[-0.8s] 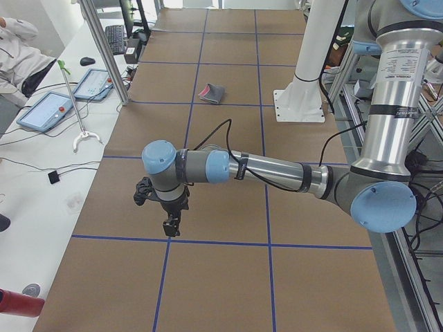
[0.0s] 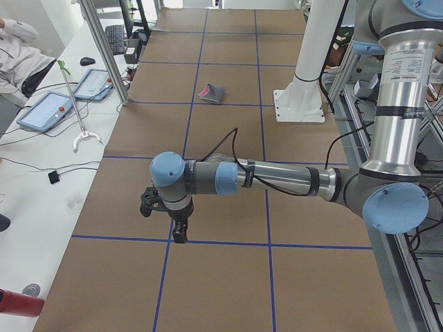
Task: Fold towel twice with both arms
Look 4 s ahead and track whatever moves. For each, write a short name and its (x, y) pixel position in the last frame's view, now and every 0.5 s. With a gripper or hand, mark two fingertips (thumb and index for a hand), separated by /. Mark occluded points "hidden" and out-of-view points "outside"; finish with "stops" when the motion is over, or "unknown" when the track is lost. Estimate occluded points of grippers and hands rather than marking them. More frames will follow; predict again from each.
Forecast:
human hand on the left: outside (35, 88)/(35, 92) (40, 82)/(39, 86) (47, 71)/(47, 75) outside outside outside outside outside
human hand on the right: outside (43, 49)/(47, 48) (47, 53)/(51, 52) (54, 60)/(57, 59) outside outside outside outside outside
robot's left gripper: (184, 239)/(189, 214) (186, 245)/(190, 219) (187, 248)/(191, 223) stops

